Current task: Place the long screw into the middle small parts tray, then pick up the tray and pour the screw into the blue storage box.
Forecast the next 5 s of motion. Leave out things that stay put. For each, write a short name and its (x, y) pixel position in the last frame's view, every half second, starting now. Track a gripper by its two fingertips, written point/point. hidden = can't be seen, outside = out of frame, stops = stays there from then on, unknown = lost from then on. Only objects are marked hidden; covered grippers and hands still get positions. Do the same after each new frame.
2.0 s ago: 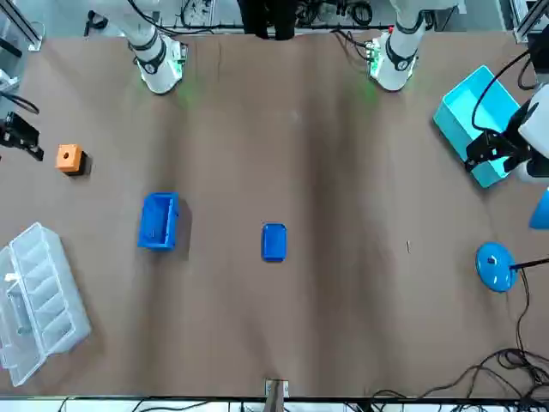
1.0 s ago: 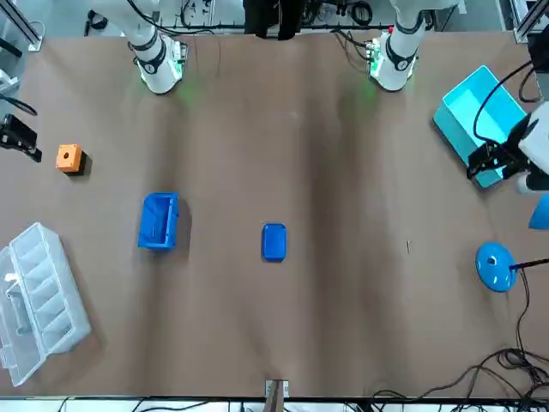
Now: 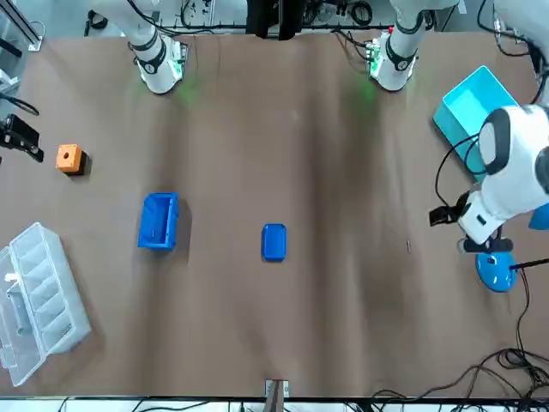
long screw: (408, 247) (408, 247) hidden hidden hidden hidden (409, 248) (411, 249) (413, 250) (374, 239) (323, 223)
right gripper: (431, 224)/(459, 221) (413, 249)/(435, 244) (404, 251)/(423, 247) (402, 249)/(419, 246) (402, 249)/(415, 246) (403, 248)/(413, 247) (405, 248)/(412, 248) (408, 250)/(413, 249) (411, 251)/(415, 250) (372, 240)/(377, 239) (321, 223)/(325, 223)

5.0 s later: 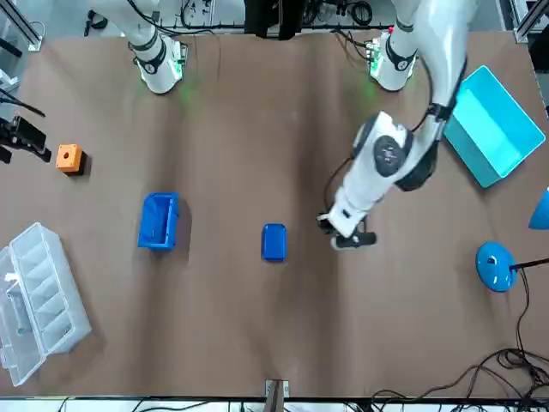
long screw: (323, 223) hidden hidden hidden hidden hidden (274, 241) stops
left gripper: (49, 161)/(9, 162) (48, 160)/(8, 162) (47, 161)/(7, 163) (50, 162)/(9, 165) (102, 183)/(66, 188) (153, 205)/(122, 211) (200, 222)/(175, 230) (229, 222)/(211, 232) (257, 222)/(247, 235) (268, 225)/(264, 237) (268, 227)/(264, 238)
right gripper: (321, 223)/(325, 223) (284, 227)/(288, 227) (273, 238)/(277, 238) (271, 239)/(277, 239) (313, 236)/(329, 234) (356, 233)/(381, 228) (396, 224)/(429, 219) (427, 195)/(461, 191) (458, 165)/(494, 164) (467, 159)/(504, 158) (467, 176)/(505, 176)

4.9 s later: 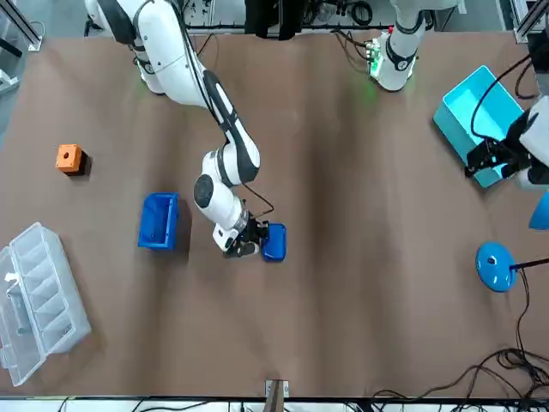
long screw: (274, 241) (274, 241) (274, 241) (275, 241) (275, 241) (275, 245) (274, 248) (256, 249) (226, 250) (169, 235) (144, 221)
small blue parts tray: (274, 242) (274, 242) (274, 242) (274, 242) (275, 242) (274, 246) (274, 249) (256, 250) (226, 251) (168, 236) (143, 221)
left gripper: (268, 227)/(264, 238) (268, 228)/(265, 238) (268, 230)/(266, 237) (268, 231)/(266, 237) (268, 232)/(267, 236) (266, 234)/(265, 239) (265, 238)/(264, 242) (245, 240)/(244, 245) (214, 243)/(213, 248) (154, 231)/(154, 236) (132, 221)/(131, 225)

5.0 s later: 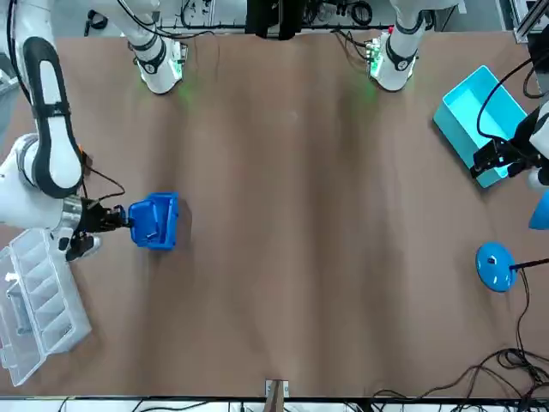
small blue parts tray: (143, 221) (140, 216) (138, 213) (130, 219) (128, 224) (132, 220) (137, 214) (141, 209) (141, 212) (160, 211) (219, 221)
left gripper: (132, 221)/(131, 225) (130, 214)/(130, 218) (128, 209)/(130, 214) (124, 212)/(125, 217) (125, 216)/(126, 220) (128, 213)/(130, 217) (132, 209)/(135, 213) (135, 205)/(137, 209) (136, 208)/(138, 211) (154, 207)/(156, 211) (211, 214)/(211, 219)

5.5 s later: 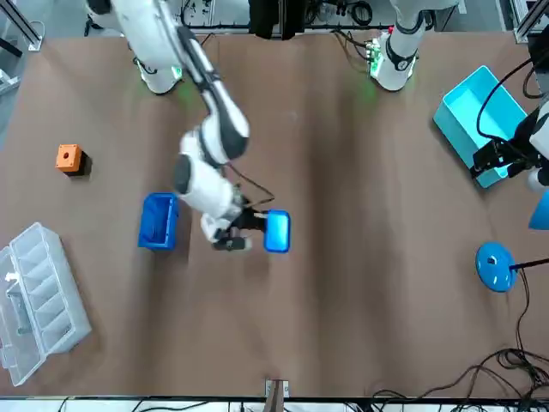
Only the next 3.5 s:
small blue parts tray: (277, 231) (303, 224) (305, 227) stops
left gripper: (268, 221)/(267, 227) (295, 214)/(294, 219) (298, 216)/(297, 221) (298, 215)/(296, 227) (269, 223)/(253, 235) (179, 221)/(147, 230) (78, 198)/(39, 204) (45, 154)/(5, 160)

